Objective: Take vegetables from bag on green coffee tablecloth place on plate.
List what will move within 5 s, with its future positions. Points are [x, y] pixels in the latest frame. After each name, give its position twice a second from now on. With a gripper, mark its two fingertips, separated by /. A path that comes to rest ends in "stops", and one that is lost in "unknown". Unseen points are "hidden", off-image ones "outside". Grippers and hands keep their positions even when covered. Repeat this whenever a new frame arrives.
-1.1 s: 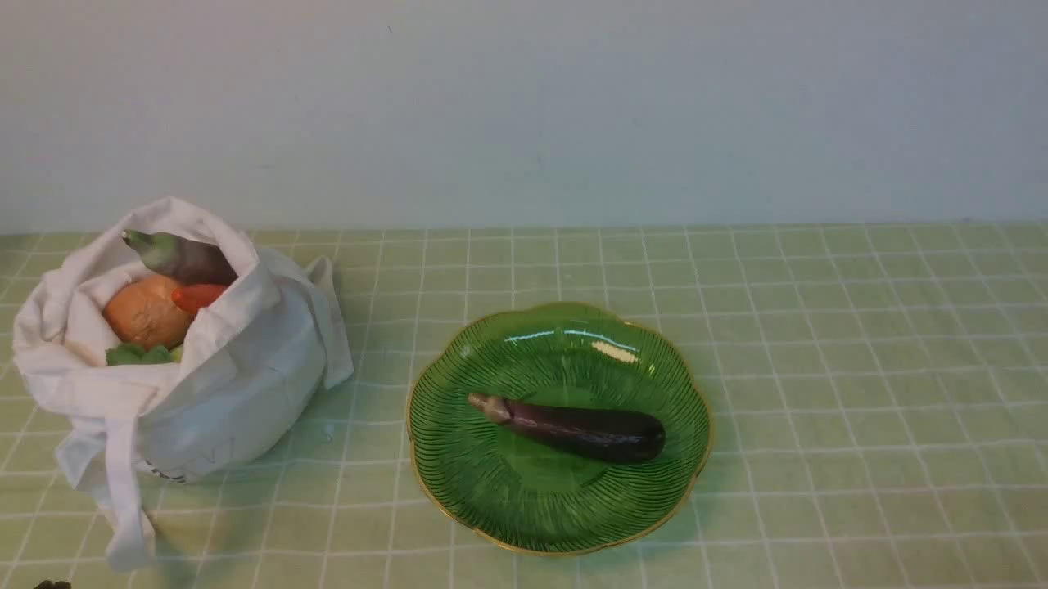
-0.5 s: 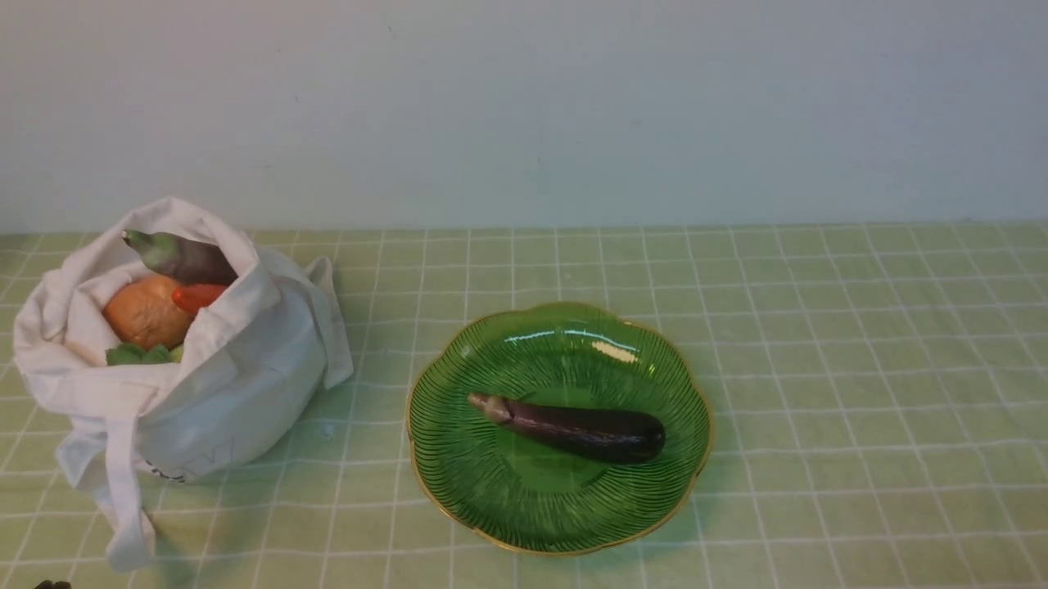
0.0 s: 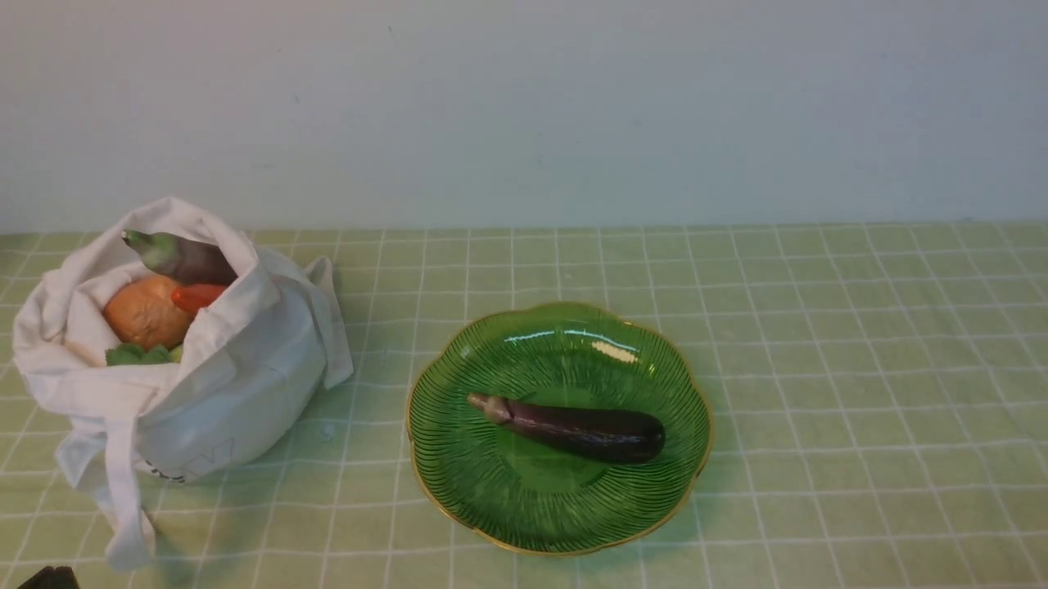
purple eggplant with green stem: [190, 262] [190, 262] [190, 262] [190, 262] [191, 263] [189, 261] [171, 230] [177, 175] [488, 314] [540, 349] [530, 376]
robot's left gripper: outside outside outside [29, 240]/[29, 240] [96, 180]/[136, 184] [138, 263]/[205, 266] [111, 228]/[139, 231] [101, 190]/[133, 193] [428, 306]/[452, 316] [540, 358]/[559, 369] [440, 332]/[492, 373]

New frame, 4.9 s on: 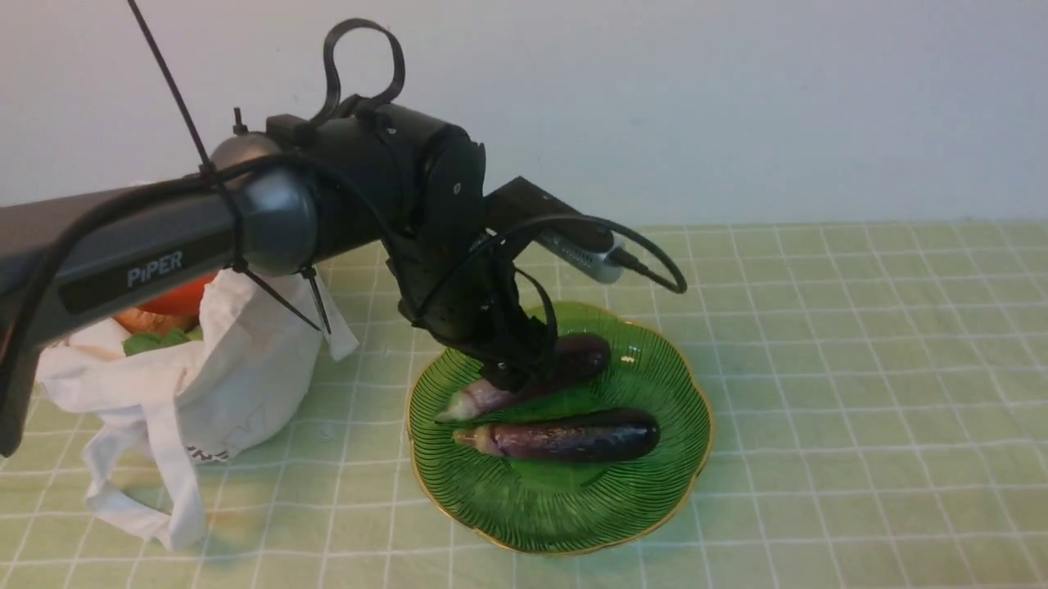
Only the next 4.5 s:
dark eggplant with brownish stem: [565, 437] [547, 420] stops
robot's left gripper: [483, 345]/[532, 381] [323, 243]/[328, 245] [92, 287]/[92, 287] outside [54, 521]/[54, 521] outside outside outside outside outside

